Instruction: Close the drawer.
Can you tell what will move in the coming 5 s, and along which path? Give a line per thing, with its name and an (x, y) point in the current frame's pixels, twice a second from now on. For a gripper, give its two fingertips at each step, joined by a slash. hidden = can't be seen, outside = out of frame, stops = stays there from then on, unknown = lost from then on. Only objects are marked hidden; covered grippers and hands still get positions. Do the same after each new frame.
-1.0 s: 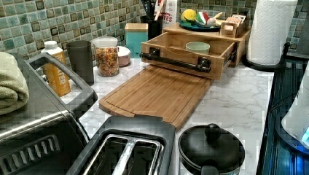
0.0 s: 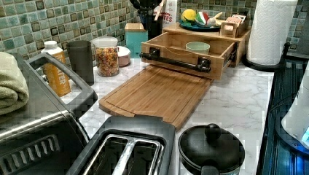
wooden drawer with black handle: (188, 54) (188, 54) (188, 54) (188, 54) (188, 54) (189, 54) (192, 51) (196, 48) (199, 46) (203, 43) (203, 43)
black robot gripper: (151, 20)/(148, 19) (146, 40)/(143, 39) (147, 54)/(144, 53) (152, 70)/(149, 69) (158, 79)/(155, 78) (165, 74)/(162, 73) (172, 68)/(169, 67) (177, 64)/(174, 63) (182, 59)/(179, 59) (187, 55)/(184, 54) (188, 54)/(185, 53)

